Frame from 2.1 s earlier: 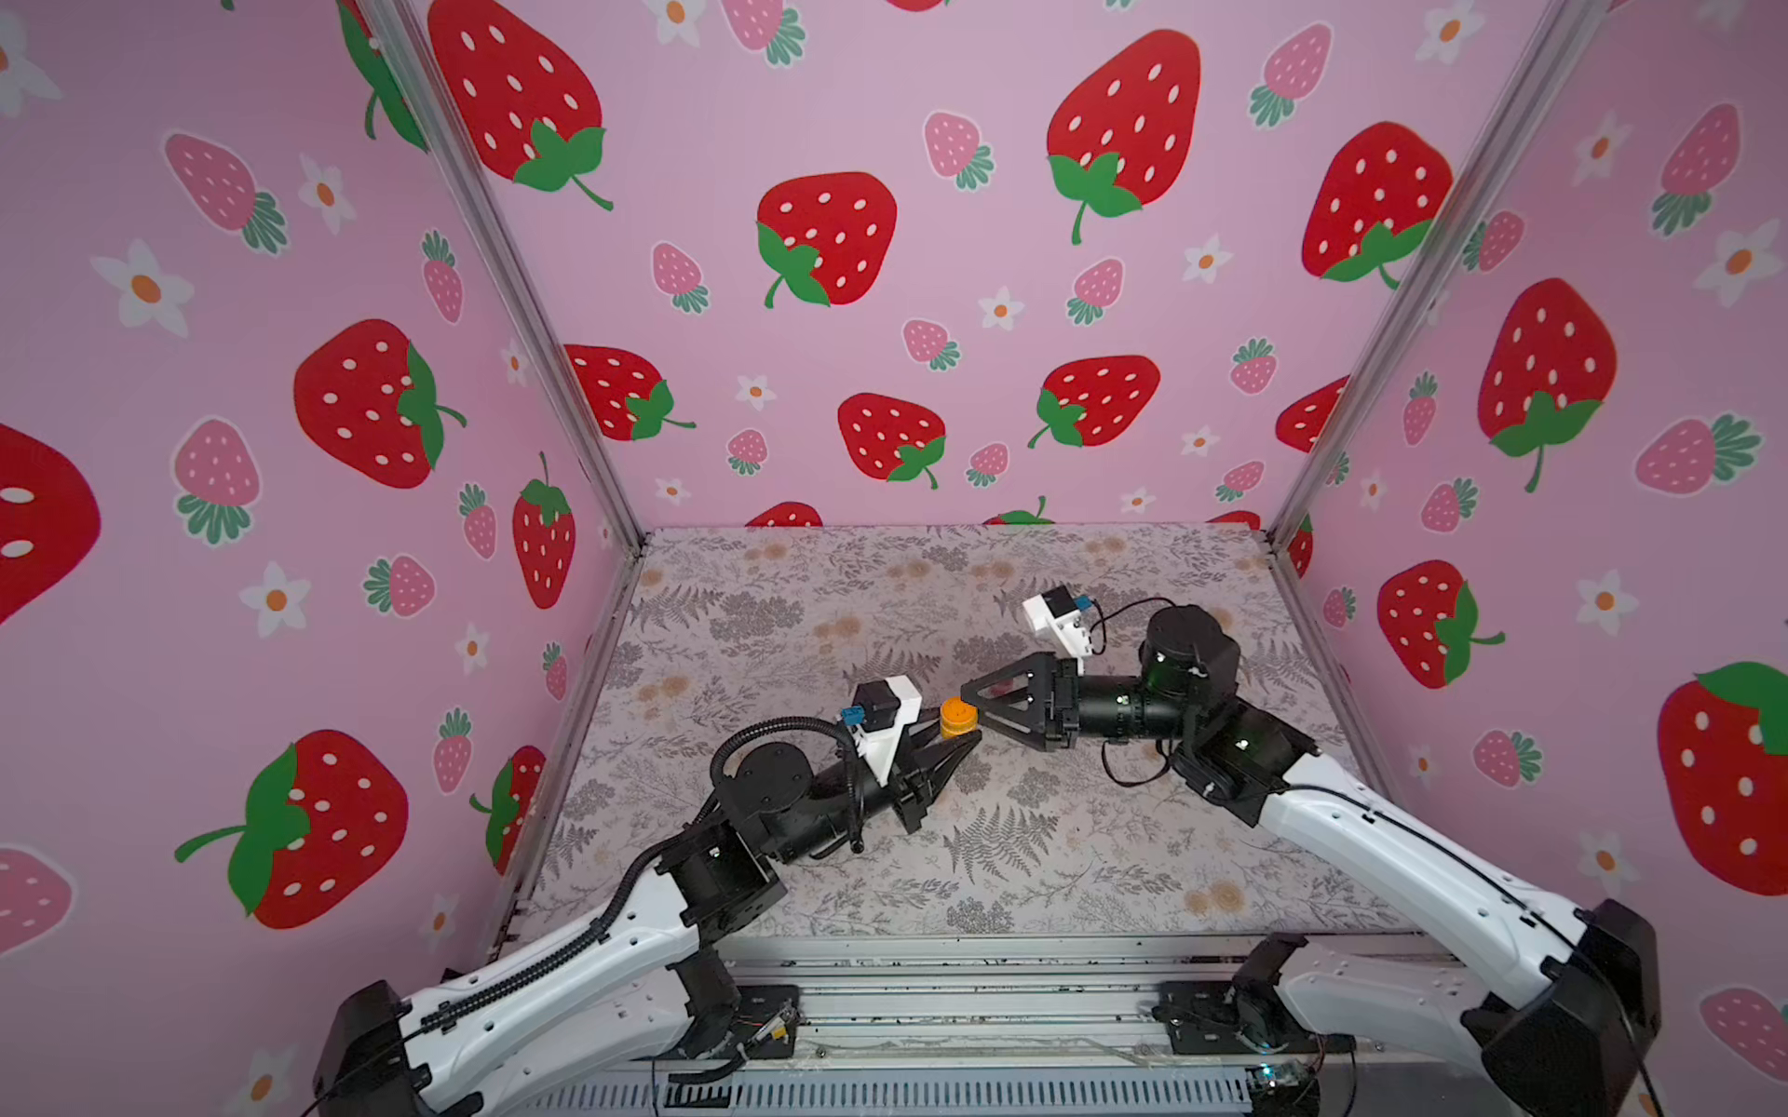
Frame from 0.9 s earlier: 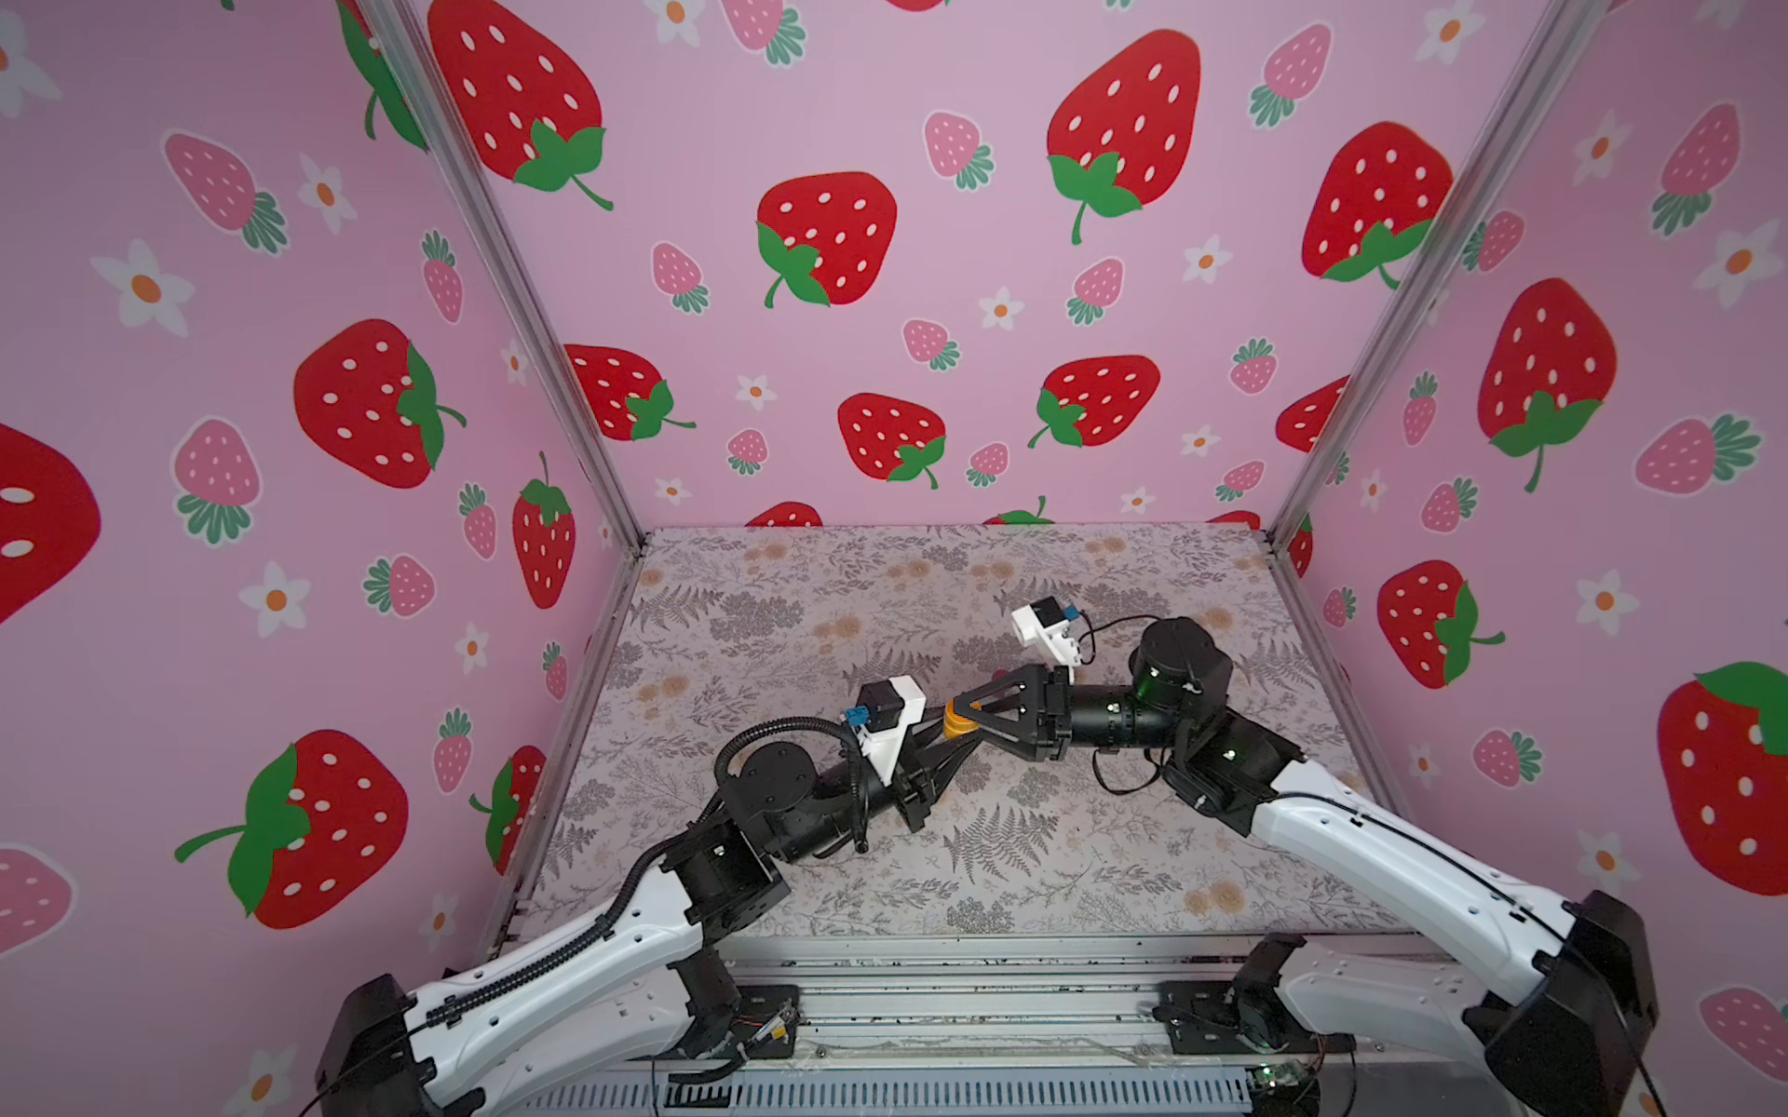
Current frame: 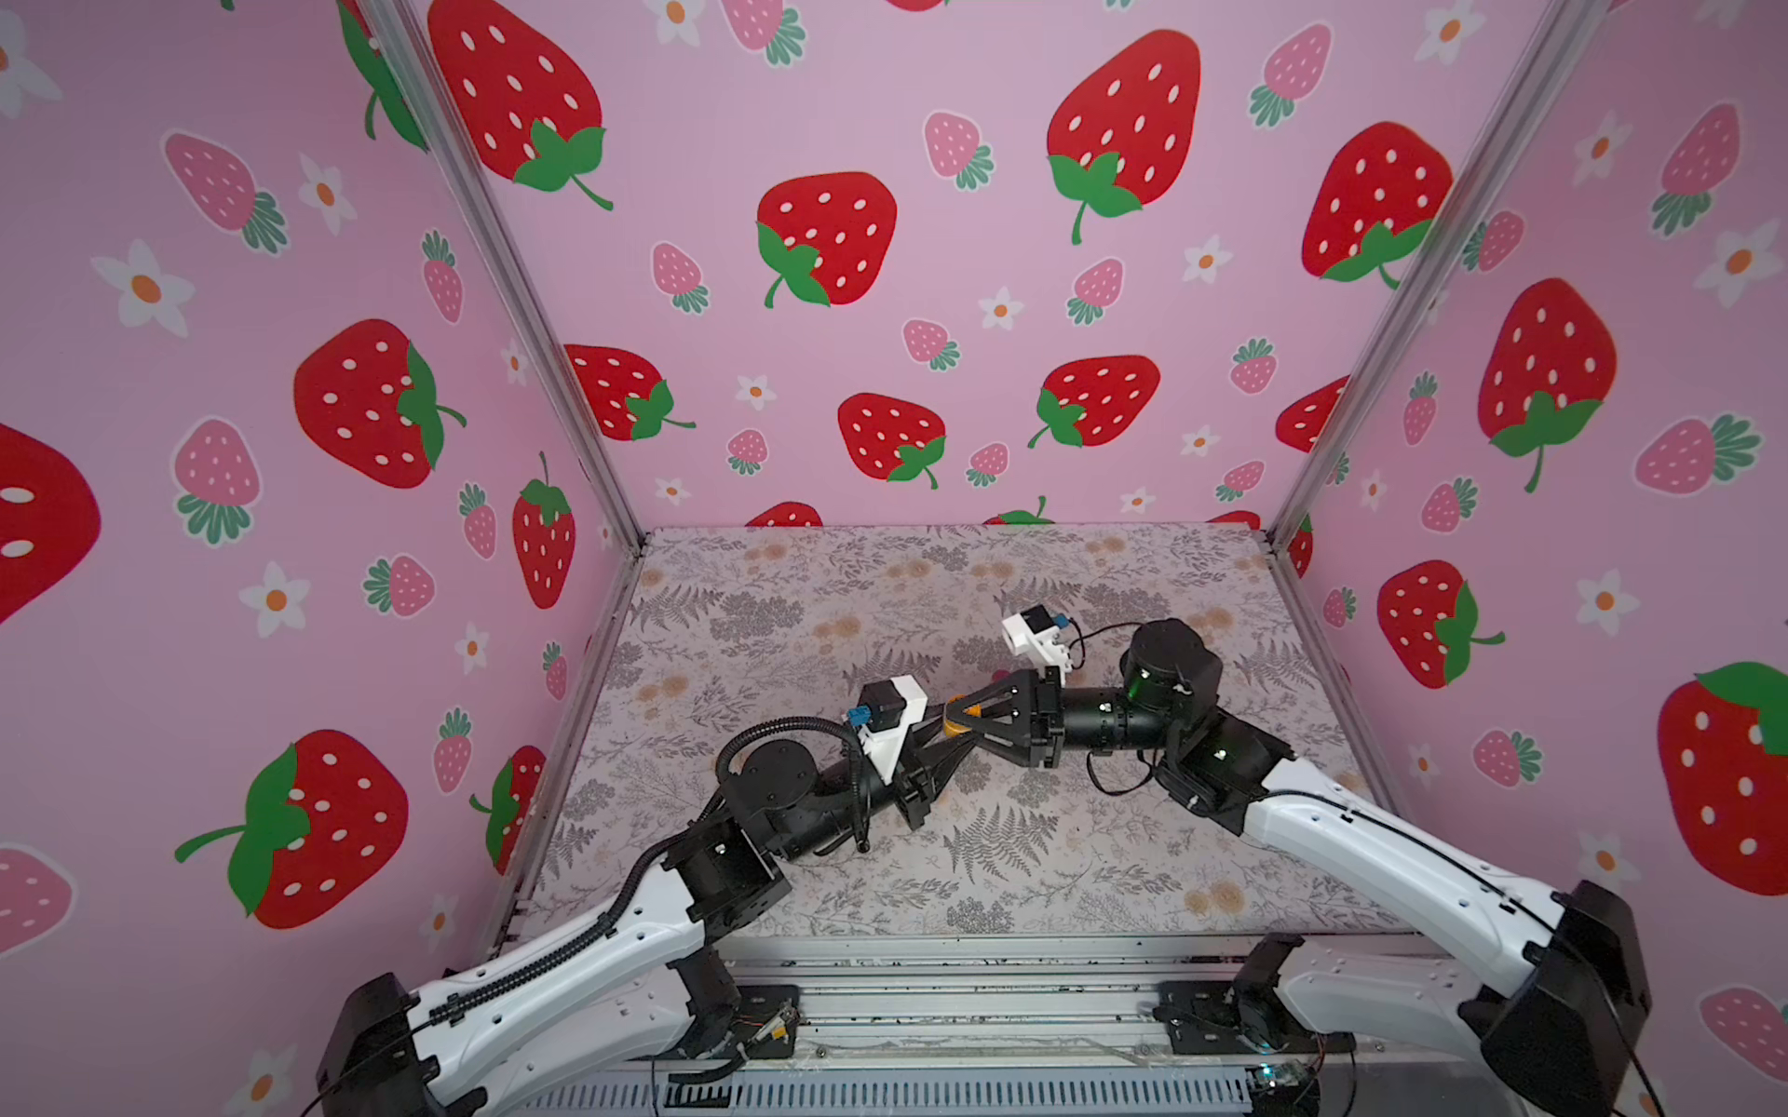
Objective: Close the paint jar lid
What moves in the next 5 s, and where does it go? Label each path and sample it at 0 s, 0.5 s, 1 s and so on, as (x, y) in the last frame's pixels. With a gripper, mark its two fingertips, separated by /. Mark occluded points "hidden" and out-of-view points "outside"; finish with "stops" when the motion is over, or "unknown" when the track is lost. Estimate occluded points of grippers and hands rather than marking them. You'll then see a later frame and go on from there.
orange paint jar with lid: (961, 720) (956, 720) (969, 727) (981, 736) (983, 737) (975, 725) (962, 699) (955, 680) (964, 707) (964, 707) (955, 688)
robot's right gripper: (949, 711)/(951, 727) (948, 708)/(950, 726) (1012, 693)/(1031, 674) (1004, 756)/(1014, 708) (984, 759)/(990, 719) (975, 750)/(980, 726) (940, 694)/(972, 673) (1021, 664)/(1059, 622) (974, 719)/(987, 670) (966, 722)/(973, 689) (936, 697)/(950, 677)

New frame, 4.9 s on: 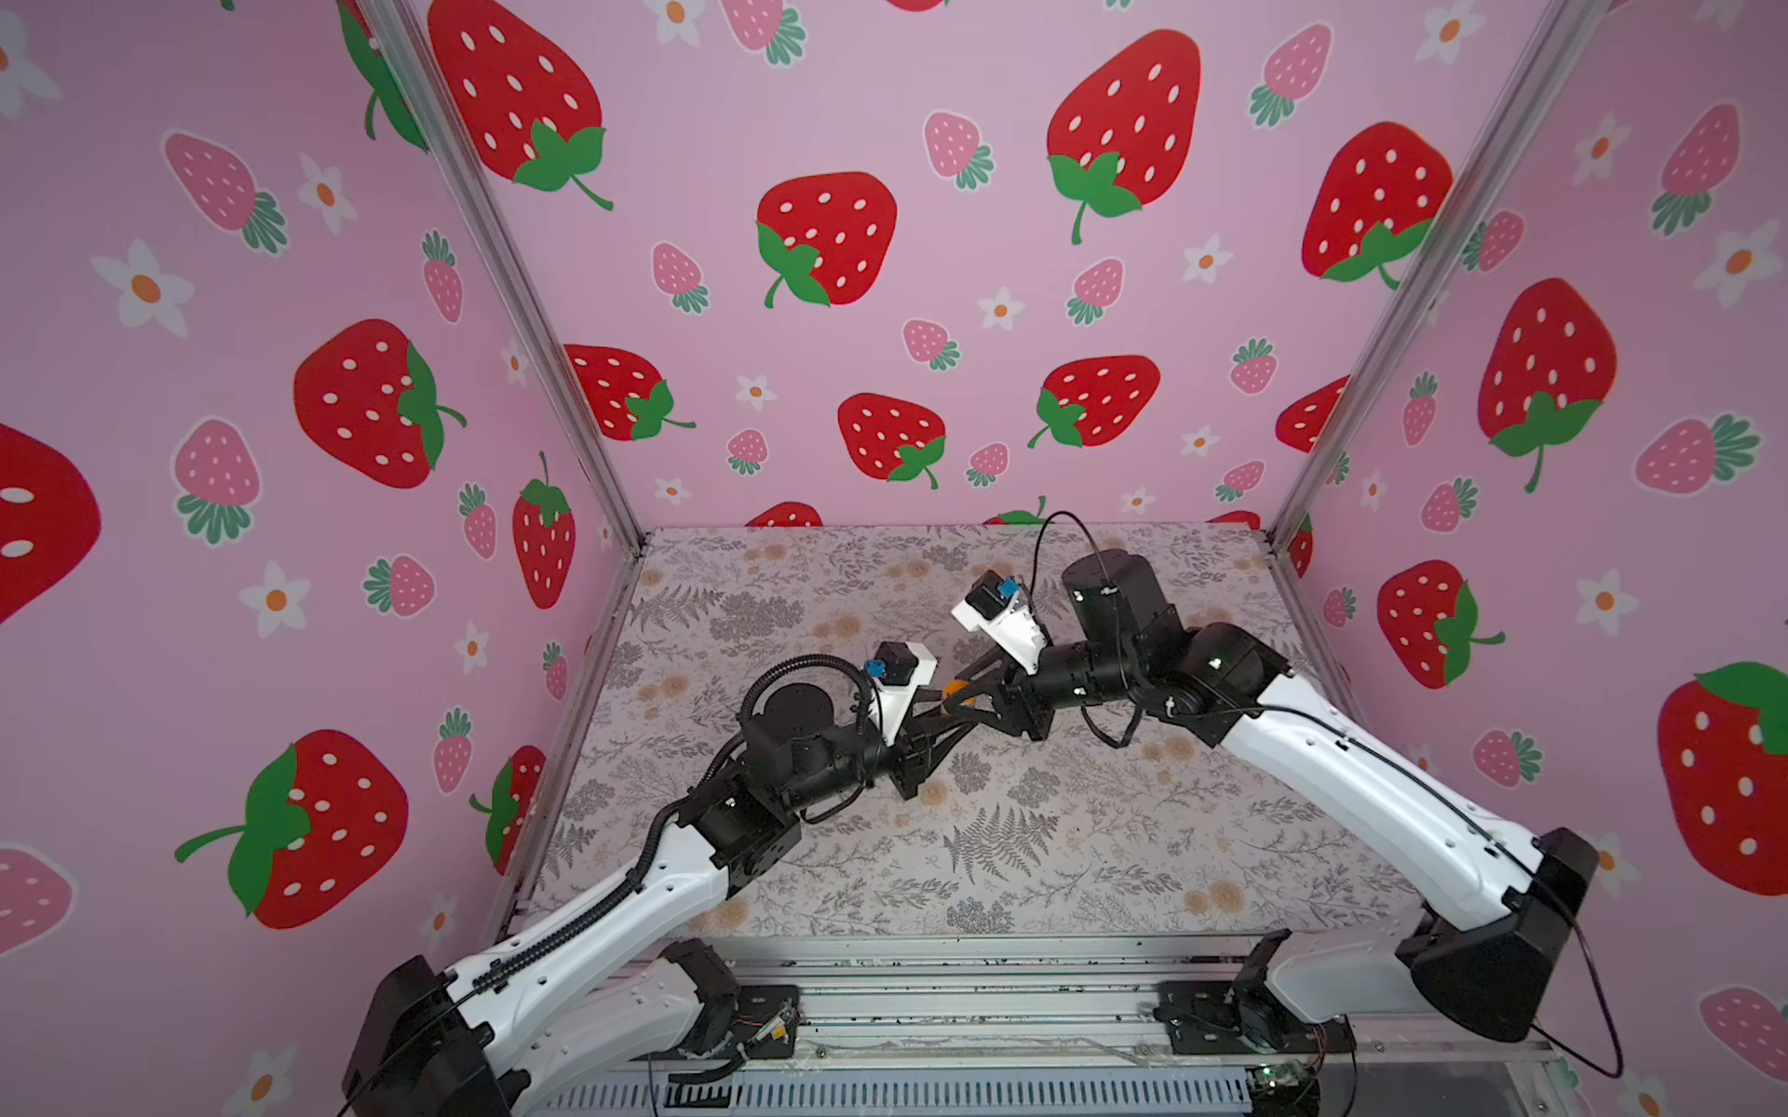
orange paint jar with lid: (956, 695) (953, 659) (952, 686) (956, 698) (958, 691) (964, 673) (966, 668) (971, 704) (972, 709) (973, 709) (971, 693)
robot's left gripper: (962, 698)/(977, 717) (952, 658)/(970, 674) (962, 692)/(975, 712) (965, 699)/(977, 720) (964, 702)/(977, 723) (961, 671)/(977, 687) (972, 660)/(987, 679) (981, 709)/(991, 732) (982, 713)/(991, 736) (984, 714)/(994, 736) (979, 701)/(991, 721)
robot's right gripper: (945, 713)/(956, 691) (938, 670)/(982, 637) (988, 660)/(1009, 613) (955, 698)/(966, 657) (953, 710)/(959, 683) (940, 676)/(957, 659) (986, 629)/(1033, 603) (982, 687)/(998, 642) (972, 715)/(981, 677) (968, 720)/(973, 695) (959, 709)/(968, 690)

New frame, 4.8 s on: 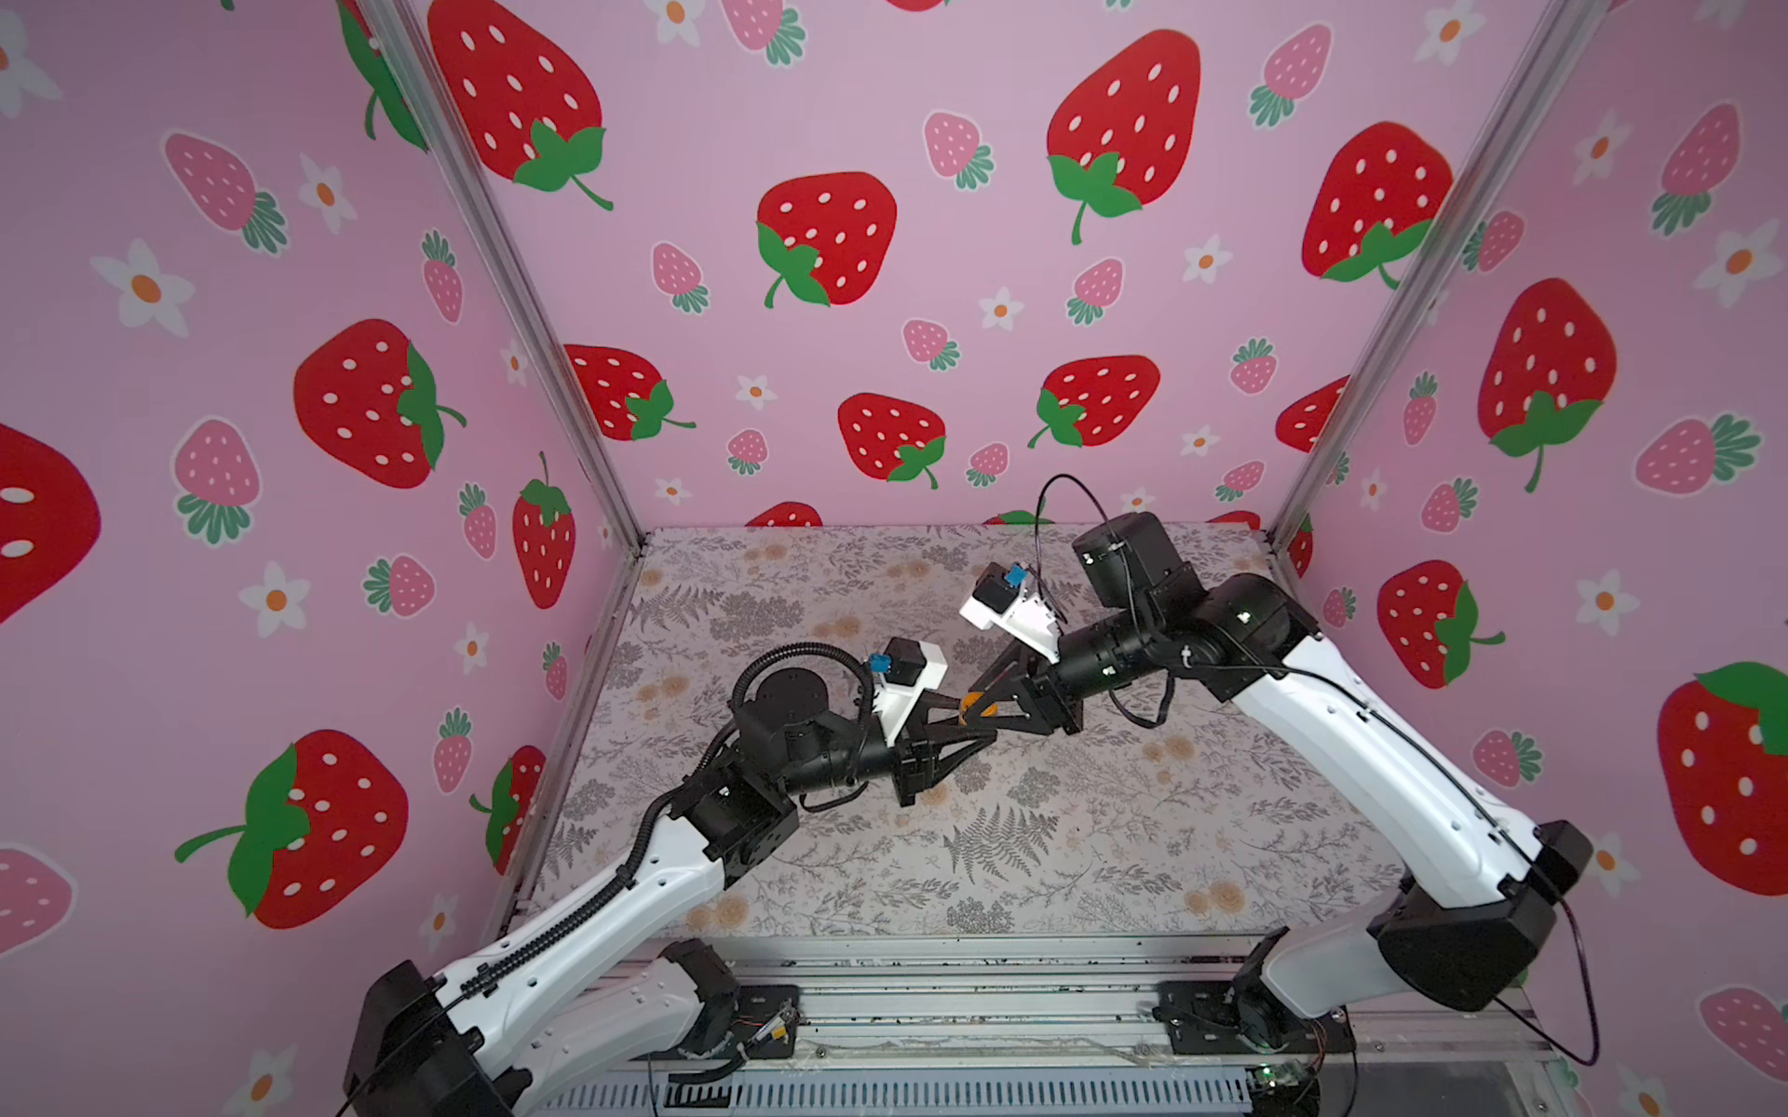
orange paint jar with lid: (975, 709) (965, 667) (962, 672) (959, 685) (961, 690) (964, 689) (964, 687) (964, 685) (971, 695) (983, 714) (995, 733)
robot's left gripper: (985, 713)/(995, 736) (964, 660)/(982, 675) (961, 655)/(979, 672) (960, 687)/(978, 706) (962, 686)/(980, 706) (967, 686)/(985, 705) (968, 683)/(986, 702) (966, 684)/(984, 703) (973, 683)/(989, 702) (958, 676)/(994, 715) (910, 674)/(968, 731)
robot's right gripper: (967, 718)/(972, 697) (940, 659)/(961, 649) (1007, 609)/(1060, 602) (970, 674)/(1012, 681) (964, 654)/(977, 684) (966, 663)/(969, 689) (964, 670)/(966, 688) (964, 672)/(968, 689) (971, 670)/(978, 686) (1000, 689)/(1008, 706) (1006, 715)/(1015, 730)

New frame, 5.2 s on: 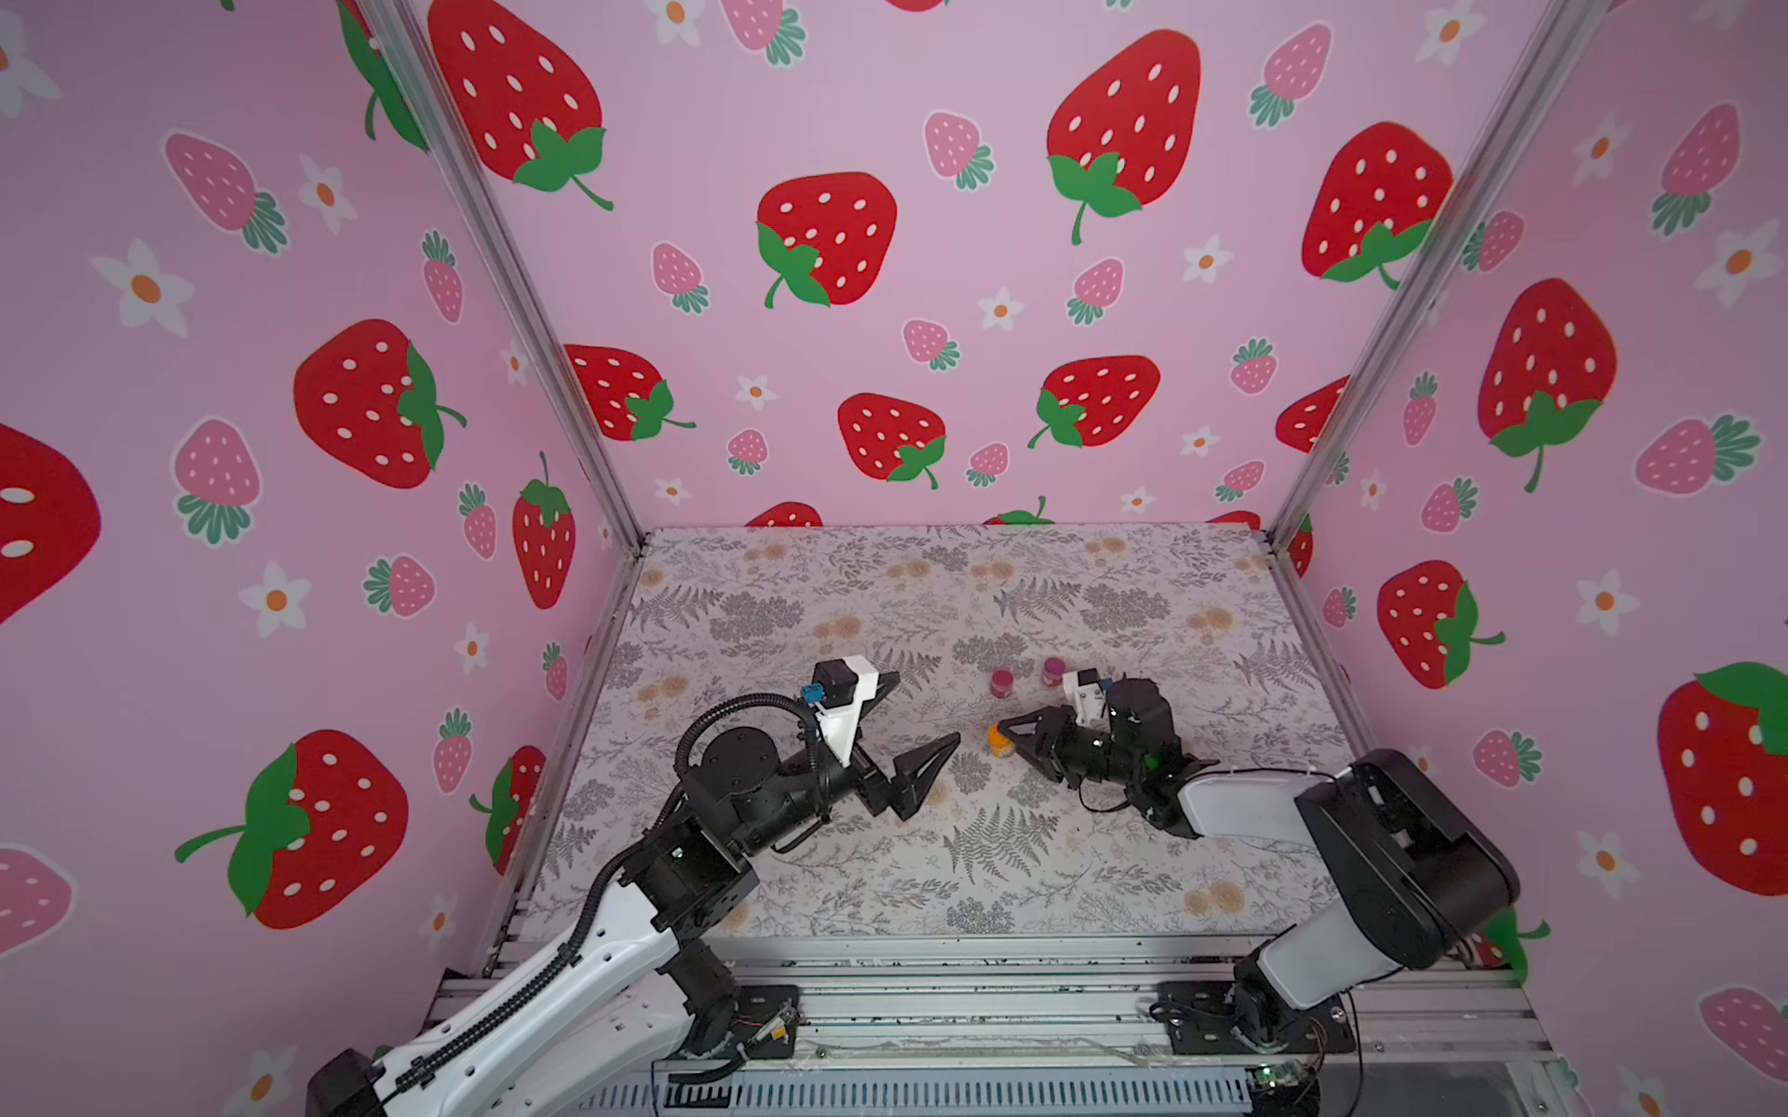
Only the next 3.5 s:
orange paint jar with lid: (1000, 740) (1000, 748) (1009, 754) (1020, 768) stops
robot's left gripper: (899, 679)/(957, 736) (889, 690)/(948, 746) (884, 691)/(943, 748) (881, 691)/(941, 746) (876, 690)/(938, 742) (711, 693)/(788, 686) (702, 722)/(770, 713) (702, 694)/(768, 684)
robot's right gripper: (1001, 724)/(1010, 739) (1003, 735)/(1013, 749) (1010, 740)/(1021, 754) (1022, 751)/(1037, 770) (1046, 754)/(1072, 787) (1200, 673)/(1273, 701) (1191, 695)/(1258, 714) (1190, 682)/(1258, 699)

